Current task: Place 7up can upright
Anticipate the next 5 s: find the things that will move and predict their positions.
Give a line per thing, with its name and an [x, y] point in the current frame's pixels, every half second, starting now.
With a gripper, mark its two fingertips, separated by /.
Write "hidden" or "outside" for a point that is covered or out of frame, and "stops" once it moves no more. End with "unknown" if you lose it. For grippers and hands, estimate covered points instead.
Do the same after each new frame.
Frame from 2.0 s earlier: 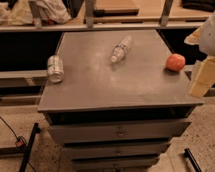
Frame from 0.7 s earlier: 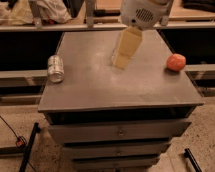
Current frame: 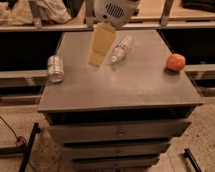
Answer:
robot gripper with tan fingers: [92, 69]/[99, 17] [78, 71]/[88, 26] [67, 74]/[79, 34] [59, 72]/[81, 38] [51, 70]/[83, 43] [42, 69]/[78, 45] [31, 69]/[73, 48] [25, 71]/[68, 52] [24, 74]/[66, 54] [28, 76]/[67, 57] [36, 77]/[67, 60]

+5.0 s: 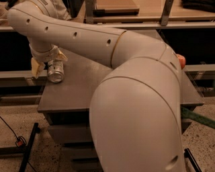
silver and green 7up can: [55, 69] [57, 69] [59, 67] [64, 61] [67, 59] [74, 56] [81, 53] [81, 51] [80, 50] [79, 50] [81, 49]
robot gripper with tan fingers: [36, 77]/[67, 60] [44, 72]/[62, 61] [46, 69]/[61, 57] [51, 64]/[65, 52] [52, 62]/[66, 49] [57, 57]/[69, 44] [62, 50]/[71, 38] [64, 45]/[72, 35] [64, 44]/[72, 34] [63, 44]/[72, 34] [66, 41]/[75, 32]

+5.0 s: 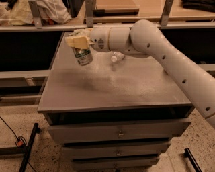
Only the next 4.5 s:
silver and green 7up can: [81, 49] [85, 48] [89, 49] [93, 61] [95, 67] [95, 70] [96, 71] [95, 69] [94, 69] [93, 69]
robot gripper with tan fingers: [66, 41]/[75, 32] [69, 40]/[78, 30] [73, 41]/[81, 30] [76, 55]/[84, 41] [79, 62]/[86, 48] [81, 65]/[88, 52] [82, 66]/[89, 53] [82, 66]/[90, 51] [82, 70]/[95, 50] [82, 73]/[97, 49]

